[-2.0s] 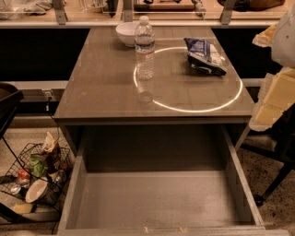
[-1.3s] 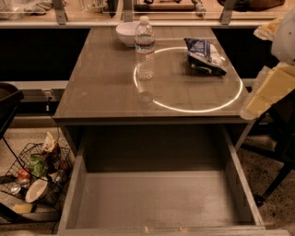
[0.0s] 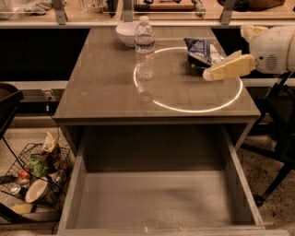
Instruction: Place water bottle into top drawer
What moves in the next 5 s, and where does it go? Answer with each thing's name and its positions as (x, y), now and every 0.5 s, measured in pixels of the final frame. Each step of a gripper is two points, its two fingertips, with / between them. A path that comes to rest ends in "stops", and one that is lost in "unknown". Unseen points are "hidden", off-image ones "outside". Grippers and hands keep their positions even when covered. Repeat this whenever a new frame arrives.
clear plastic water bottle: (145, 49) (145, 49) (145, 49) (145, 49) (145, 49) (145, 49) (145, 49) (144, 49) (143, 50) (140, 51) (136, 47)
robot gripper: (205, 75)/(242, 28) (185, 73)/(222, 37) (169, 71)/(206, 40) (155, 70)/(191, 40) (145, 66)/(179, 38) (137, 62)/(171, 35) (134, 59)/(166, 33) (134, 52)/(152, 38) (134, 50)/(145, 40) (132, 51)/(142, 41) (129, 46)/(137, 36)

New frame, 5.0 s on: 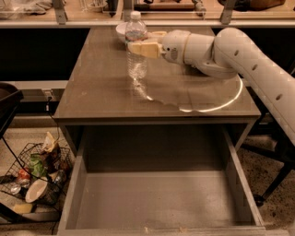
clear plastic water bottle: (136, 47) (137, 43) (154, 61) (179, 89) (204, 118) (210, 133) (199, 144) (193, 146) (176, 153) (159, 160) (146, 163)
robot gripper: (129, 46)/(137, 36) (129, 44)/(138, 31) (145, 64)/(155, 47) (170, 94)/(181, 75) (195, 124)/(206, 103) (201, 139)/(212, 120) (191, 149)/(200, 133) (186, 151)/(194, 135) (170, 159)/(177, 140) (155, 167)/(160, 145) (142, 171)/(147, 148)

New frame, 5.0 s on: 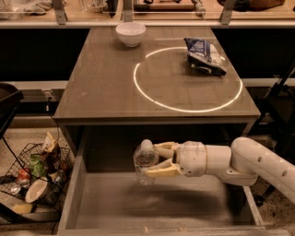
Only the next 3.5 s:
clear plastic water bottle: (146, 163) (137, 167) (130, 173) (128, 176) (127, 177) (126, 174) (111, 180) (97, 187)
robot gripper: (142, 171)/(147, 148) (133, 176)/(137, 152) (126, 181)/(130, 157) (124, 183)/(127, 159) (123, 184)/(126, 160) (121, 181)/(125, 158) (125, 191)/(129, 150) (130, 203)/(133, 143)

